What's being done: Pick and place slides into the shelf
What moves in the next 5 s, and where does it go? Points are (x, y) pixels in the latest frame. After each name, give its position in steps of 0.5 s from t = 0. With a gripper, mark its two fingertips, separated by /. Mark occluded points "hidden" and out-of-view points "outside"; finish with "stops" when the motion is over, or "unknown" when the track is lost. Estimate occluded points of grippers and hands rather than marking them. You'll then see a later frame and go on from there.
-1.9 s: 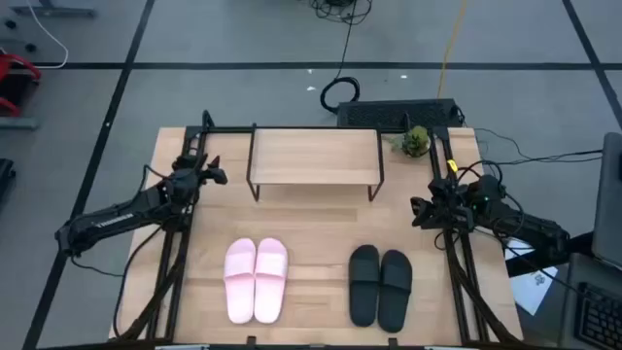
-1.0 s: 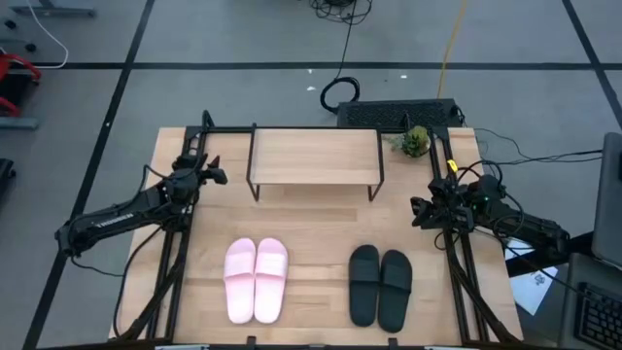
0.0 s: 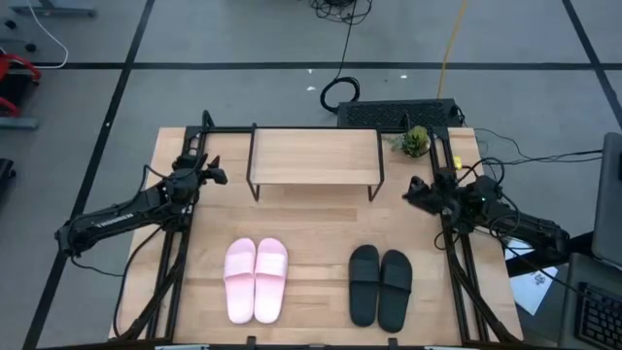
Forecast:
robot's left gripper: (209, 154)/(220, 156) (217, 138)/(225, 142) (199, 137)/(197, 149) (201, 138)/(196, 147) (146, 110)/(142, 124) (136, 104)/(134, 116) (165, 145)/(169, 150) (180, 174)/(186, 178) (198, 184)/(203, 187) (243, 238)/(246, 248) (232, 302)/(241, 312)
robot's right gripper: (407, 199)/(402, 195) (442, 169)/(437, 162) (454, 167)/(449, 159) (455, 167)/(451, 159) (530, 166)/(527, 153) (439, 163)/(432, 155) (409, 188)/(404, 183) (398, 211)/(394, 206) (415, 198)/(409, 193) stops

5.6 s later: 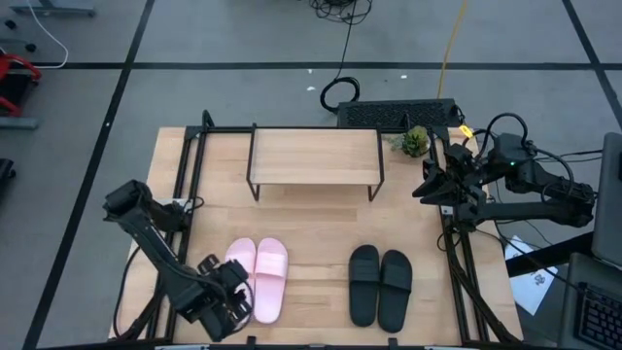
pink slide: (240, 280) (240, 280) (240, 280) (240, 280) (240, 279) (240, 275) (239, 270) (239, 264) (263, 180) (272, 160) (276, 149)
robot's left gripper: (236, 278)/(245, 291) (232, 274)/(239, 286) (232, 267)/(239, 279) (229, 262)/(235, 274) (236, 255)/(242, 267) (237, 248)/(241, 254) (231, 248)/(231, 248) (236, 242)/(236, 242) (265, 151)/(265, 151) (279, 121)/(279, 121) (278, 128)/(278, 128)
robot's right gripper: (420, 201)/(413, 196) (420, 201)/(413, 196) (420, 201)/(413, 196) (420, 201)/(413, 195) (420, 201)/(413, 195) (420, 201)/(413, 195) (420, 201)/(413, 195) (420, 201)/(413, 195) (419, 199)/(412, 194) (413, 189)/(408, 183) (412, 186)/(407, 180)

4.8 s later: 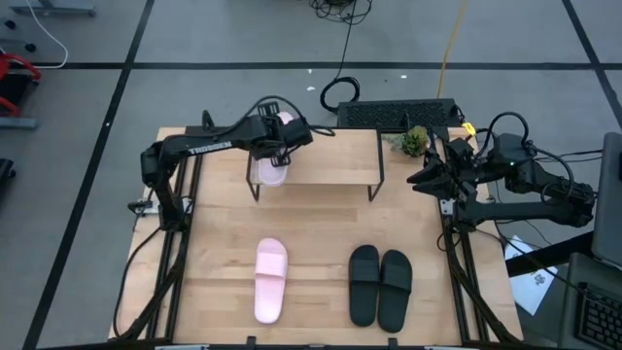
robot's left gripper: (278, 127)/(278, 127) (274, 130)/(274, 130) (271, 130)/(271, 130) (272, 133)/(272, 135) (265, 130)/(267, 135) (265, 126)/(266, 132) (266, 129)/(268, 134) stops

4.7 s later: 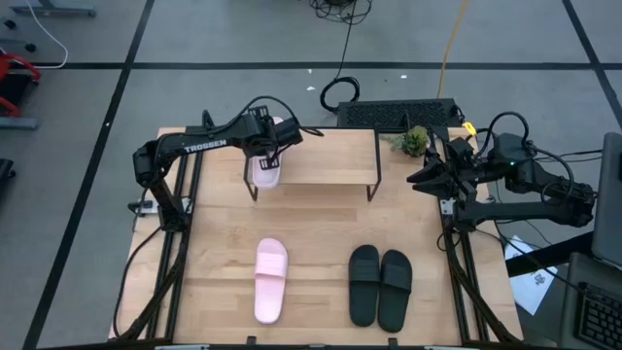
robot's left gripper: (265, 131)/(267, 136) (266, 132)/(267, 138) (267, 136)/(268, 142) (268, 140)/(269, 145) (267, 141)/(268, 146) (268, 142)/(269, 147) (267, 139)/(269, 149) (264, 136)/(267, 146) (265, 137)/(268, 148) (272, 141)/(275, 152) (269, 197)/(271, 210)

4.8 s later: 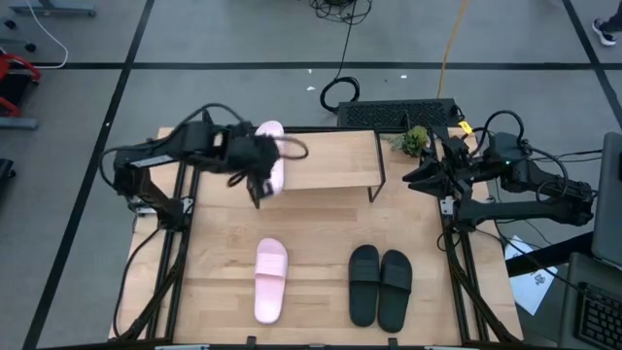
robot's left gripper: (269, 158)/(273, 170) (281, 265)/(282, 278) (277, 292)/(281, 305) (272, 275)/(275, 287) (272, 278)/(275, 290) (268, 273)/(271, 284) (265, 270)/(268, 281) (267, 262)/(271, 272) (269, 258)/(273, 268) (266, 255)/(268, 259) (265, 253)/(265, 253)
robot's right gripper: (408, 185)/(403, 179) (407, 188)/(402, 180) (409, 200)/(403, 193) (409, 201)/(403, 194) (408, 202)/(403, 194) (408, 202)/(403, 195) (408, 202)/(403, 195) (408, 202)/(403, 195) (408, 202)/(402, 195) (407, 202)/(402, 195) (401, 203)/(397, 195)

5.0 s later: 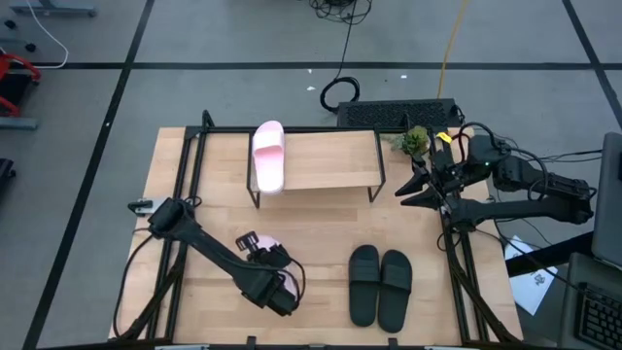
pink slide: (275, 273) (300, 209) (319, 155) (313, 150) (305, 161) (302, 162) (301, 164) (298, 166) stops
robot's left gripper: (265, 253)/(265, 253) (305, 209)/(305, 209) (318, 122)/(318, 122) (310, 133)/(310, 133) (305, 139)/(305, 139) (298, 139)/(298, 139) (298, 145)/(298, 145) (290, 146)/(290, 146) (289, 145)/(290, 148) (287, 143)/(287, 150) (285, 140)/(287, 149)
robot's right gripper: (401, 203)/(397, 195) (401, 201)/(396, 193) (393, 182)/(391, 174) (392, 170)/(390, 162) stops

